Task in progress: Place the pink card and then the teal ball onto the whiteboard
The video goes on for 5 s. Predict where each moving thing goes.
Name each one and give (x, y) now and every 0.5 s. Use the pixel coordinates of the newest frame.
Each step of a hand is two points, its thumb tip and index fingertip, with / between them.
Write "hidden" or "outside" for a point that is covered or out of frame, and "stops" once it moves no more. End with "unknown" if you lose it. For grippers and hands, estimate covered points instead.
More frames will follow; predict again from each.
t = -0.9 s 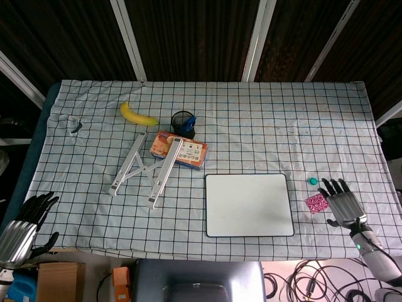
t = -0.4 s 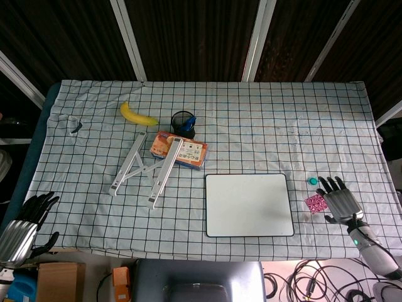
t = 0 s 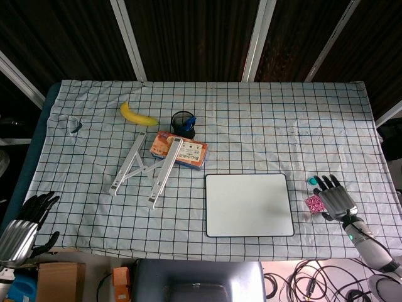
pink patterned card: (317, 203) (317, 203) (320, 204) (309, 193) (277, 187) (258, 196) (256, 198) stops
teal ball: (313, 181) (313, 181) (313, 181) hidden (313, 181) (313, 181) (313, 181) (313, 181) (313, 181) (309, 182) (284, 180)
right robot hand: (322, 213)/(315, 191) (320, 212)/(313, 192) (320, 211)/(316, 194) (309, 200)/(305, 184) (279, 196)/(272, 178) (264, 206)/(252, 185) (281, 201)/(272, 179) (308, 192)/(304, 173) (316, 188)/(314, 174) (310, 187)/(308, 176) (285, 185)/(283, 174)

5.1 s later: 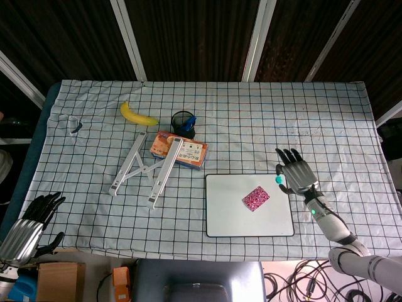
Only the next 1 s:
teal ball: (279, 179) (255, 193) (257, 196)
right robot hand: (280, 185)/(278, 174) (257, 198)/(252, 187) (260, 201)/(252, 186)

